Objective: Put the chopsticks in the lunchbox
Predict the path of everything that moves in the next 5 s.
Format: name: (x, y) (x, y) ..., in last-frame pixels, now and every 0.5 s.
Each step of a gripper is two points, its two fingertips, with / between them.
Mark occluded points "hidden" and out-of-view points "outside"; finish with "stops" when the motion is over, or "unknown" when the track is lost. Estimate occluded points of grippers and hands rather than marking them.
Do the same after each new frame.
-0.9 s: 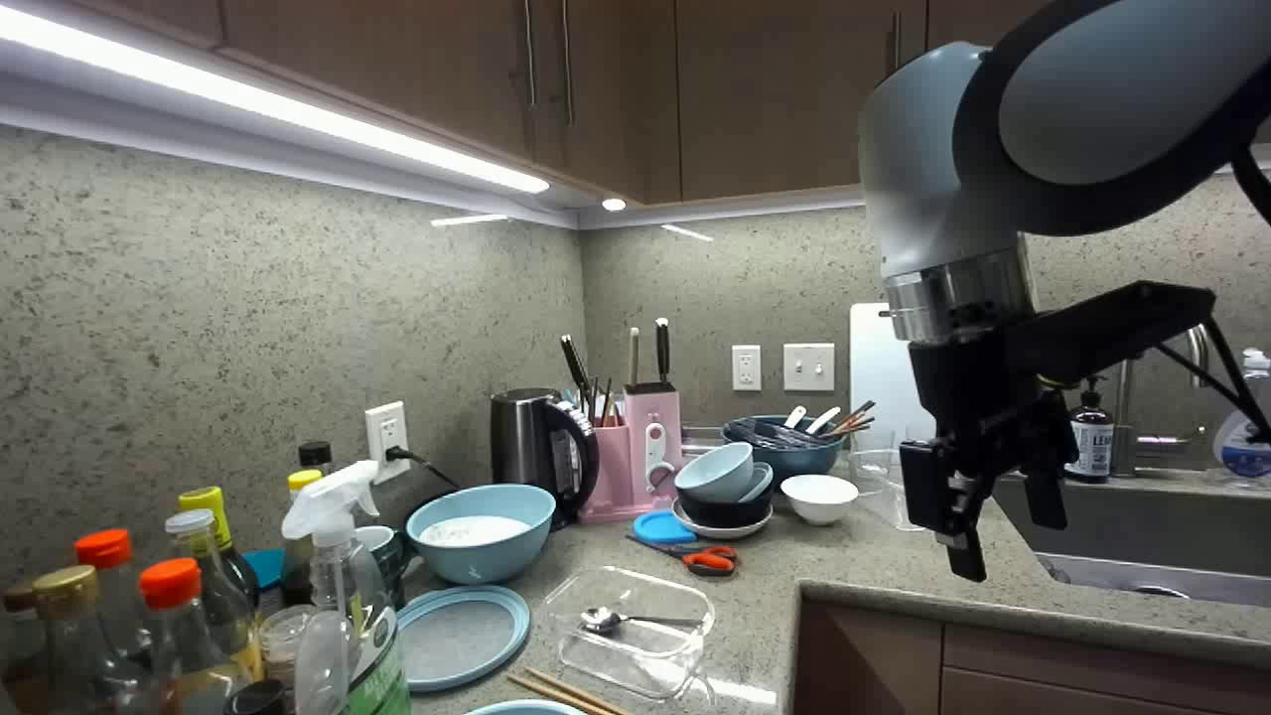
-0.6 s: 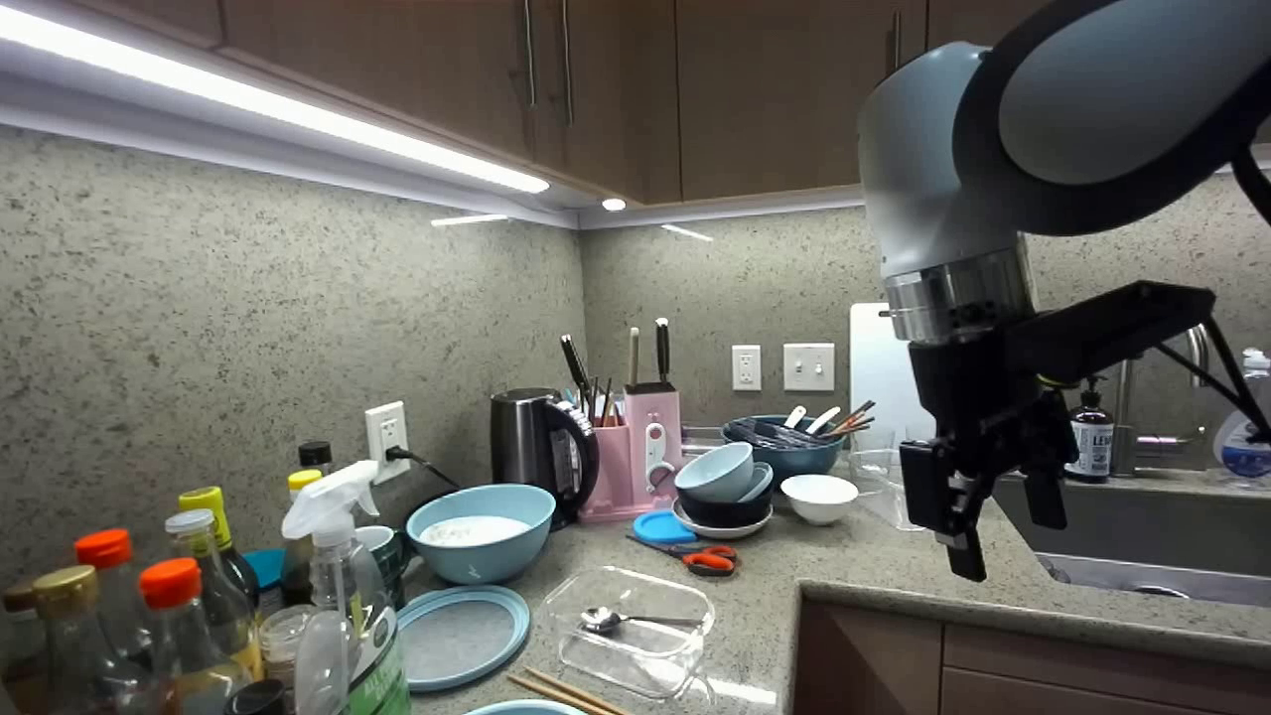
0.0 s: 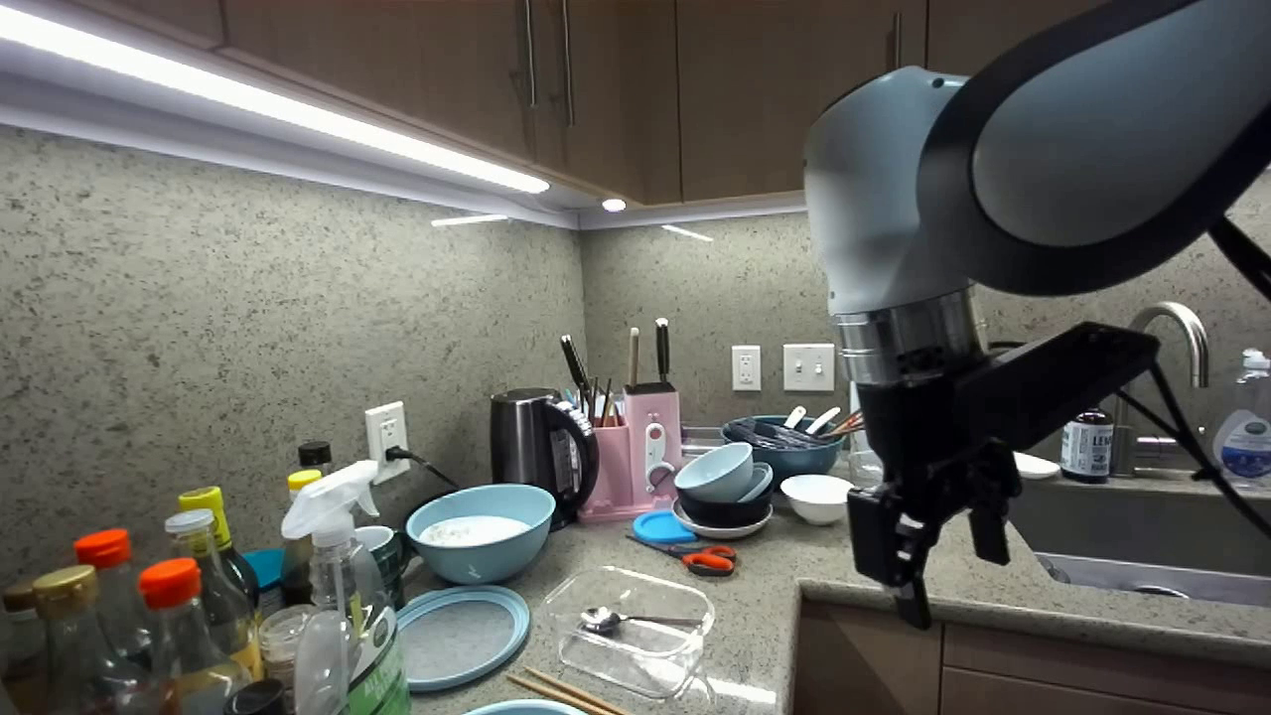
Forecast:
gripper: (994, 560)/(922, 617) (876, 639)/(797, 708) (868, 625)/(794, 696) (798, 621)/(740, 695) (782, 639)/(725, 713) (738, 673)/outside (727, 680)/outside outside outside outside outside

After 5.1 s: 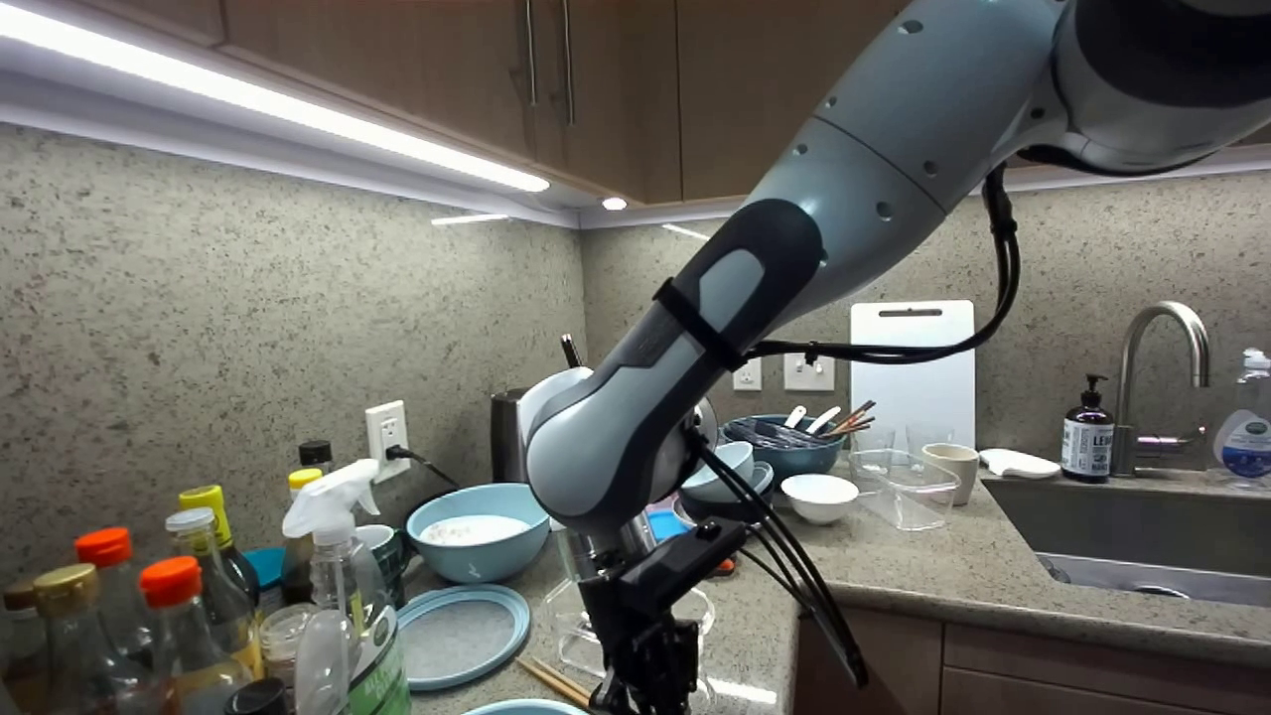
pair of wooden chopsticks: (602, 707) (619, 697) (671, 668) (707, 629) (703, 626) (698, 625) (688, 621) (664, 612) (646, 611) (641, 621) (639, 624)
gripper: outside outside outside (760, 667)/(750, 676) (765, 652)/(756, 661) (743, 635)/(734, 642) (745, 627)/(737, 634) (722, 609)/(716, 615) (698, 620)/(690, 626) (695, 613)/(663, 639) (660, 583)/(602, 621)

